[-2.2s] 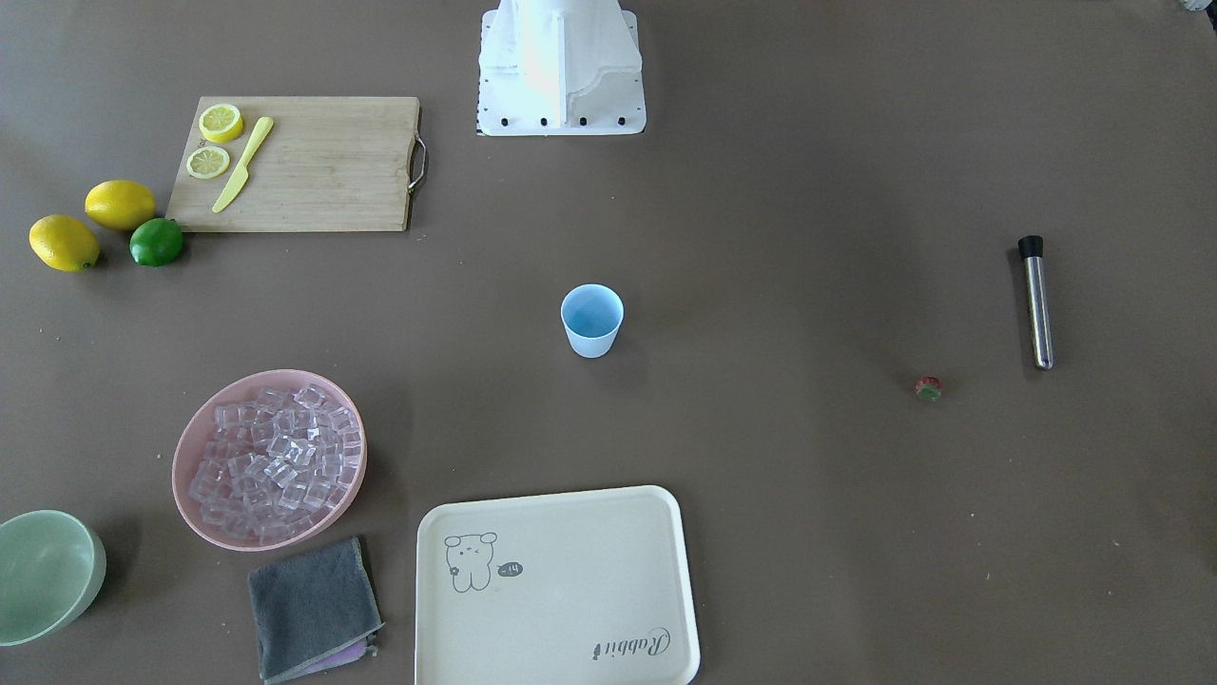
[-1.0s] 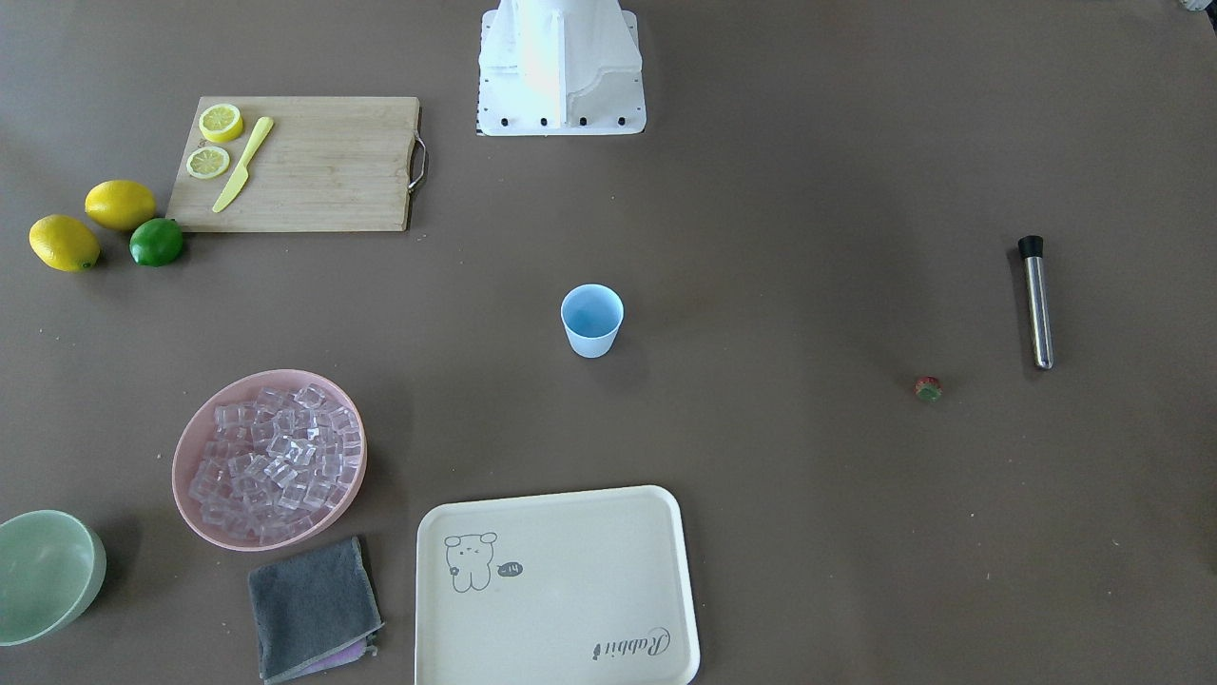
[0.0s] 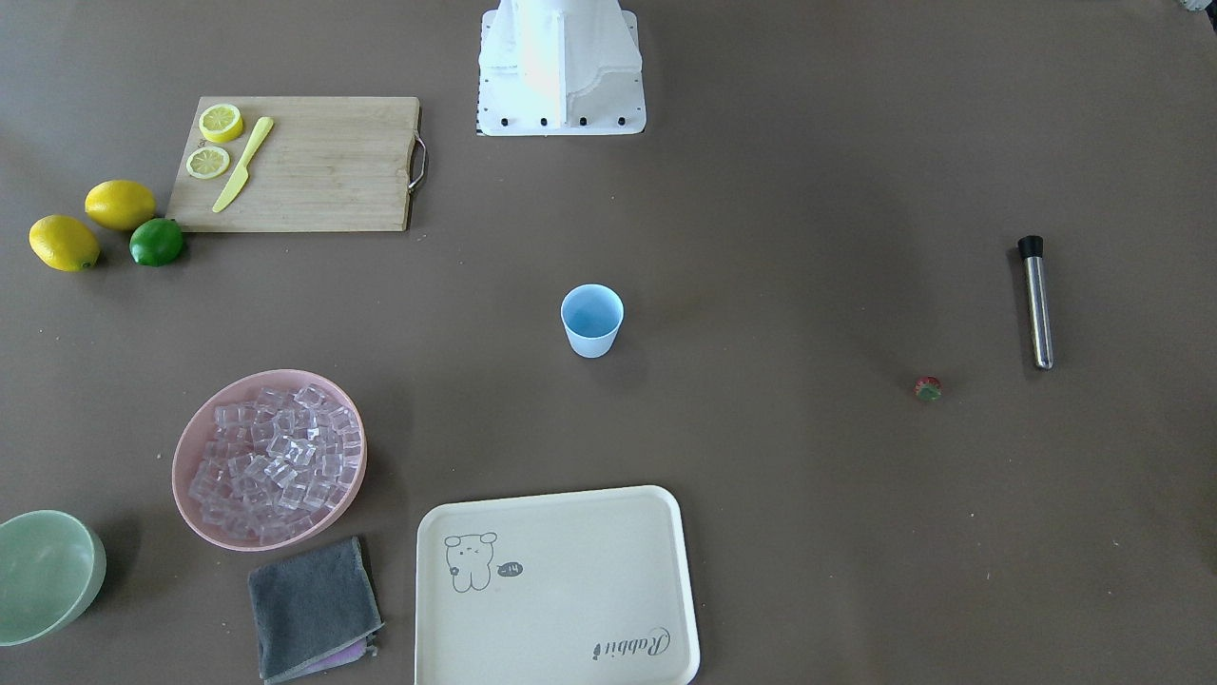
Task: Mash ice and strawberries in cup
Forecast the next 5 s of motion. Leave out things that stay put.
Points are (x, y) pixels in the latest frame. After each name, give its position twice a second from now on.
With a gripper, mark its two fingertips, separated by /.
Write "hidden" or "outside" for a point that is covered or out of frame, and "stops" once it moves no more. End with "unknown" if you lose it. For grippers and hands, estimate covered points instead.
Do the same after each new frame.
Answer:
robot's right gripper: outside outside (99, 367)/outside (267, 364)/(176, 364) (294, 389)/(210, 379) (301, 450)/(223, 437) (309, 455)/(232, 443) (313, 451)/(237, 439) (322, 446)/(248, 434) (312, 445)/(265, 439) (306, 452)/(270, 447)

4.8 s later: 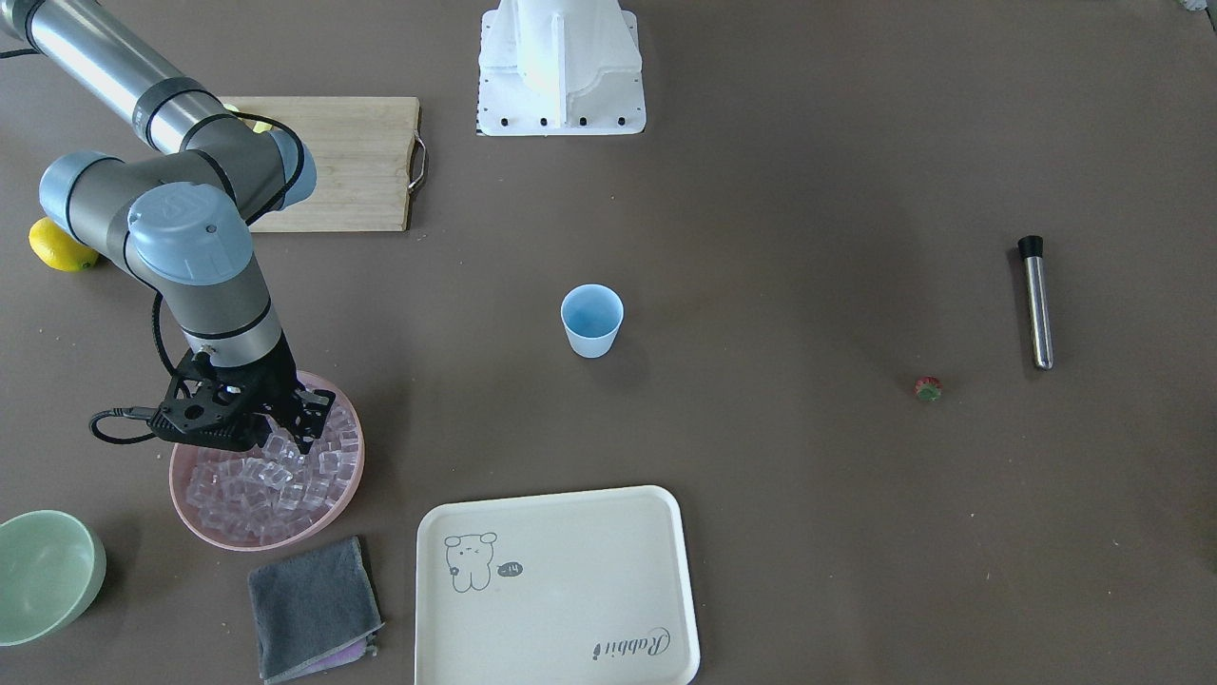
clear ice cube: (285, 449) (292, 444) (298, 439) (326, 425) (414, 387) (501, 349) (570, 319) (587, 311) (593, 313) (592, 321) (591, 323)
robot's right gripper: (307, 448)/(272, 442) (306, 455)/(270, 450) (305, 453)/(268, 449) (359, 429)/(320, 429) (473, 379)/(435, 387) (536, 340)/(500, 353) (594, 302)/(561, 317) (611, 292)/(580, 309) (607, 300)/(575, 317) (626, 277)/(566, 313) (590, 313)/(521, 351)

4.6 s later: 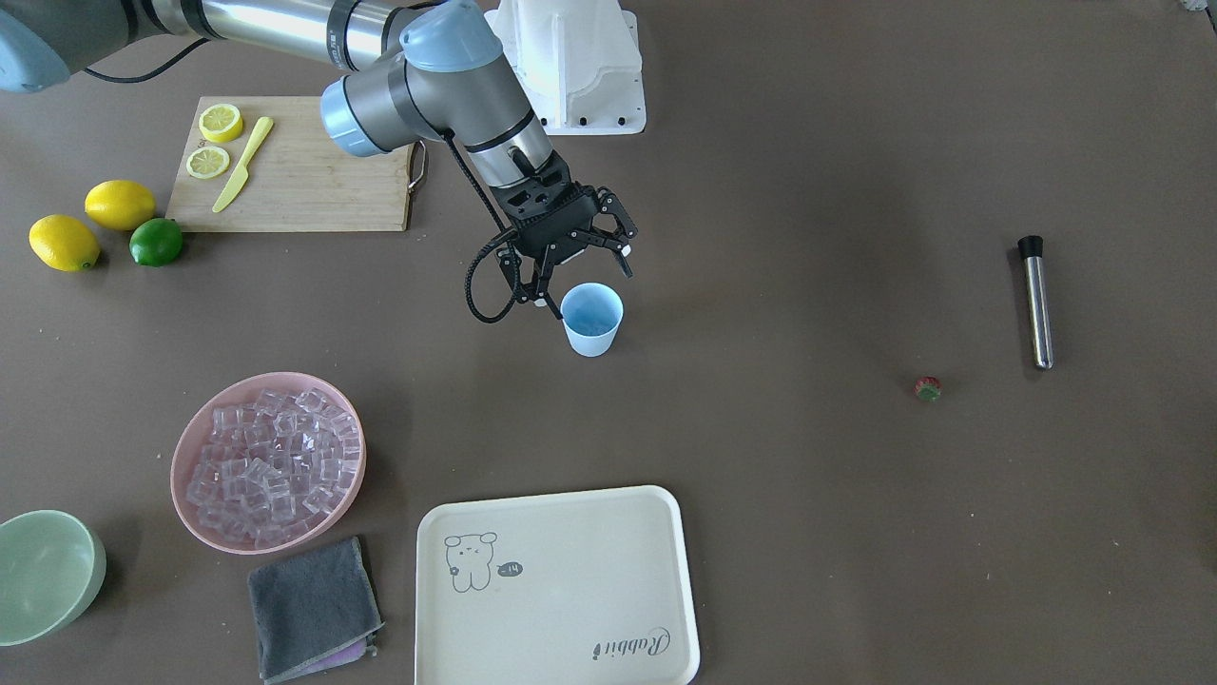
clear ice cube: (261, 474) (261, 474) (261, 474) (261, 474) (261, 474) (261, 474) (260, 474) (257, 477) (253, 479) (237, 482) (305, 458)
robot's left gripper: outside outside outside outside outside outside/(1195, 356) stops
robot's right gripper: (626, 278)/(563, 317) (573, 328)/(502, 365) (467, 385)/(387, 413) (347, 412)/(261, 428) (253, 441)/(171, 445) (296, 462)/(221, 469) (308, 461)/(240, 469) (302, 461)/(242, 471) (271, 474)/(249, 477) (251, 480)/(229, 483) (268, 460)/(245, 464)

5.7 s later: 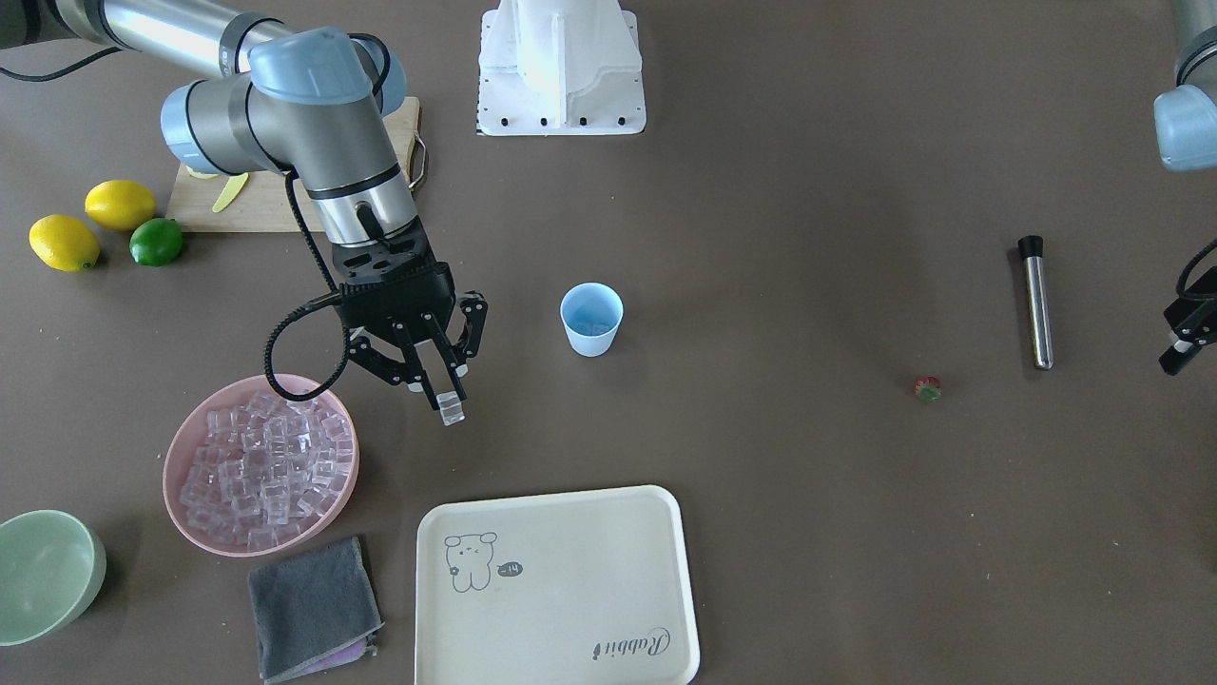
clear ice cube: (451, 407) (499, 377) (548, 348) (597, 318) stops
robot's left gripper: outside/(1172, 370) outside/(1166, 382) outside/(1137, 400) outside/(1135, 404) outside/(1136, 405) outside/(1138, 405) (1169, 425)/(1078, 398) (1056, 415)/(978, 383) (1038, 400)/(966, 371) (987, 386)/(921, 360) (962, 398)/(897, 372)
robot's right gripper: (458, 400)/(438, 408) (551, 343)/(533, 352) (597, 318)/(582, 328) (603, 310)/(589, 320) (618, 288)/(567, 323) (566, 318)/(497, 364) (398, 392)/(313, 434) (202, 418)/(112, 446) (106, 417)/(16, 436) (54, 407)/outside (15, 399)/outside

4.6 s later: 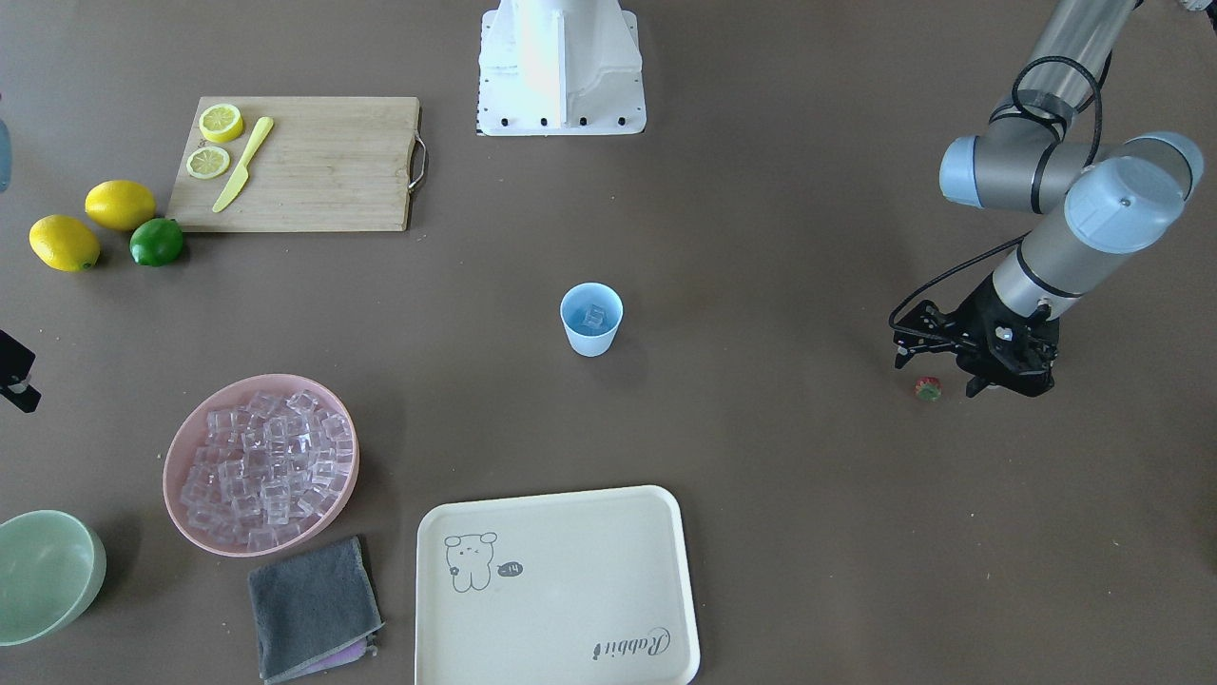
strawberry: (928, 388) (928, 388) (928, 388) (928, 388) (928, 388) (924, 388) (920, 388) (820, 347) (719, 306) (641, 278) (623, 286)
robot's left gripper: (972, 388)/(907, 361) (963, 401)/(898, 375) (963, 406)/(901, 379) (961, 404)/(906, 380) (955, 403)/(911, 384) (941, 402)/(921, 393) (930, 400)/(908, 389) (834, 366)/(812, 354) (712, 310)/(691, 297) (639, 285)/(619, 272) (611, 284)/(592, 272)
robot's right gripper: (38, 406)/outside (13, 395)/outside (8, 369)/outside (8, 364)/outside (8, 365)/outside (8, 368)/outside (7, 368)/outside (6, 368)/outside (2, 366)/outside stops

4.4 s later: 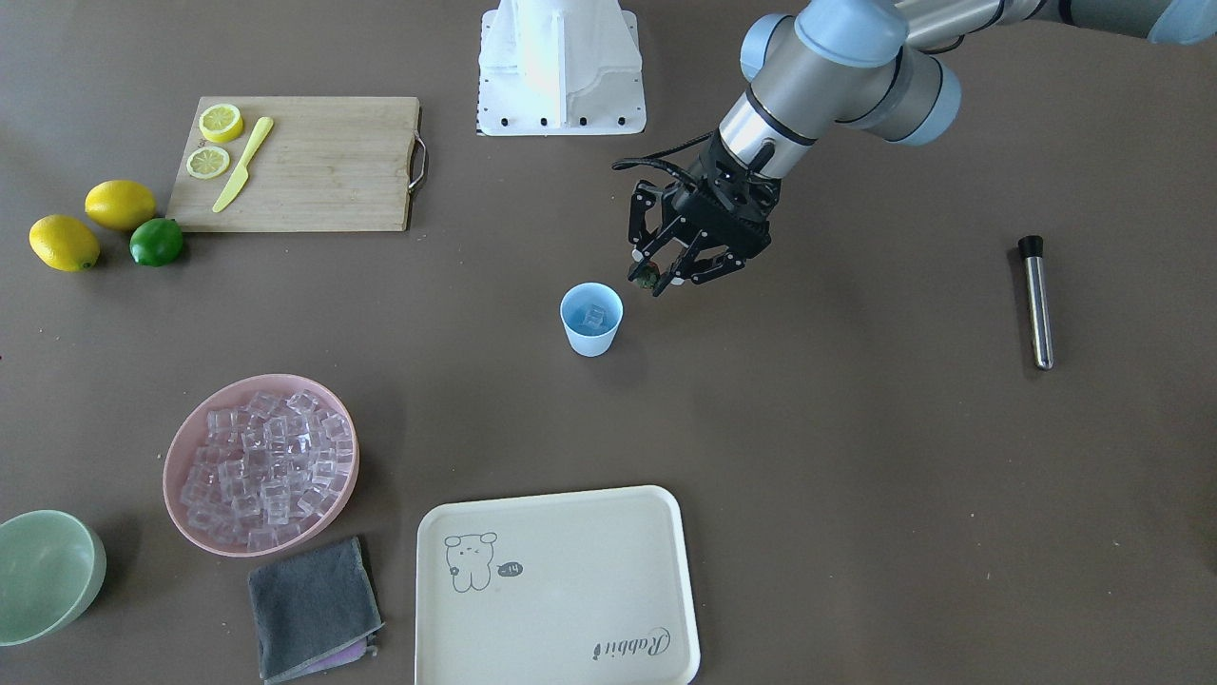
strawberry: (646, 276) (628, 284) (610, 291) (591, 299) (589, 317) (588, 329) stops
robot's left gripper: (656, 288)/(637, 275) (613, 283)/(594, 270) (608, 294)/(589, 282) (603, 310)/(582, 298) (650, 330)/(585, 295) (844, 384)/(772, 352) (1061, 402)/(984, 380) (1137, 364)/(1061, 353) (1144, 345)/(1073, 339) (1099, 356)/(1033, 344) (1079, 359)/(1026, 347)
robot's right gripper: outside outside (2, 359)/outside (3, 357)/outside (5, 358)/outside (18, 352)/outside (23, 350)/outside (20, 350)/outside (9, 353)/outside (1, 358)/outside outside

